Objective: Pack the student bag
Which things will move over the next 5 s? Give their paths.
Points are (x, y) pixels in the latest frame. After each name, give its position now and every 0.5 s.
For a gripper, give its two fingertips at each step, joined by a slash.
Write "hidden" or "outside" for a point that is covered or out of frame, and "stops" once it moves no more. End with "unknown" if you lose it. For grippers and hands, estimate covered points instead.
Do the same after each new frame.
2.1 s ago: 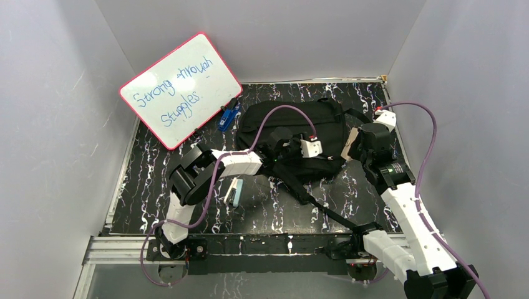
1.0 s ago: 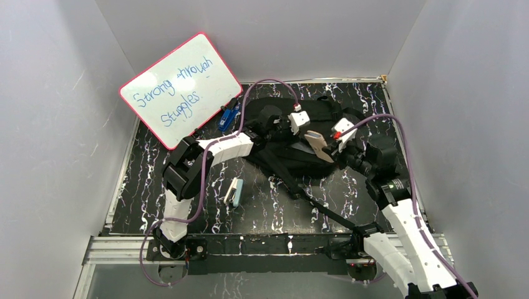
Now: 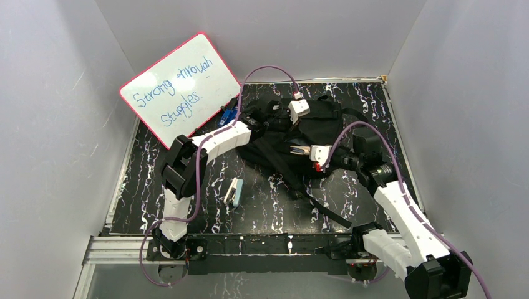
left gripper: (293, 126)/(294, 123) (294, 126)/(296, 122) (295, 128)/(297, 124) (296, 129)/(298, 126) (296, 129)/(298, 126) (296, 129)/(298, 126) (296, 132)/(298, 128) (296, 137)/(298, 133) (292, 148)/(296, 143) (281, 156)/(288, 148) (267, 161)/(277, 151)
right gripper: (303, 153)/(304, 149) (296, 151)/(297, 147) (293, 151)/(293, 147) (290, 154)/(291, 149) (288, 154)/(289, 150) (286, 155)/(288, 150) (293, 155)/(295, 148) (315, 155)/(316, 141) (326, 157)/(328, 143) (330, 156)/(335, 151) (333, 155)/(341, 161)

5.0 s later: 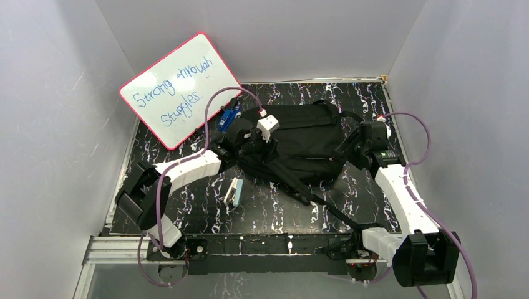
left gripper: (266, 161)/(276, 151) (264, 167)/(273, 161) (264, 169)/(271, 164) (265, 169)/(269, 166) (266, 170)/(269, 167) (266, 170)/(269, 167) (266, 170)/(269, 168) (266, 170)/(269, 168) (266, 170)/(269, 168) (265, 170)/(270, 166) (231, 154)/(242, 146)
right gripper: (333, 154)/(341, 162) (333, 157)/(341, 163) (334, 156)/(340, 161) (336, 156)/(339, 159) (332, 156)/(335, 158) (327, 156)/(330, 158) (319, 156)/(322, 157) (298, 153)/(301, 155) (288, 153)/(290, 154) (286, 151)/(290, 154) (304, 140)/(315, 145)

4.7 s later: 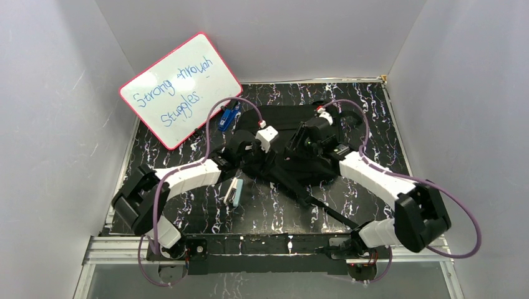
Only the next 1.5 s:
left gripper: (263, 168)/(272, 161) (205, 141)/(218, 134) (188, 148)/(201, 140) (177, 161)/(191, 153)
right gripper: (288, 148)/(297, 153) (317, 133)/(330, 139) (332, 138)/(345, 144) (344, 145)/(358, 152)

